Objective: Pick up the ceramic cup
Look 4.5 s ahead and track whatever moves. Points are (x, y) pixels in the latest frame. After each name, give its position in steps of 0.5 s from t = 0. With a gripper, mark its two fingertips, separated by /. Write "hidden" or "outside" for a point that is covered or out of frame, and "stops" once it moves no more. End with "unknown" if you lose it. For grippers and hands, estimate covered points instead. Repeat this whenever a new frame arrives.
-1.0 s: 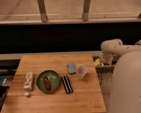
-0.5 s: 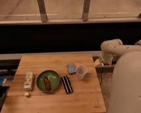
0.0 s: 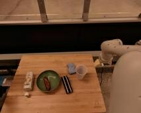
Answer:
translucent white cup: (81, 72) (81, 72) (81, 72) (81, 72) (81, 72) (81, 72) (81, 72) (81, 72) (81, 72) (81, 67)
robot's right gripper: (94, 67)/(108, 64) (94, 67)/(108, 64) (94, 67)/(107, 64) (89, 69)/(102, 64) (86, 71)/(99, 64) (83, 73)/(95, 66) (82, 75)/(91, 68) (84, 75)/(87, 72) (84, 71)/(84, 71) (84, 64)/(84, 64)

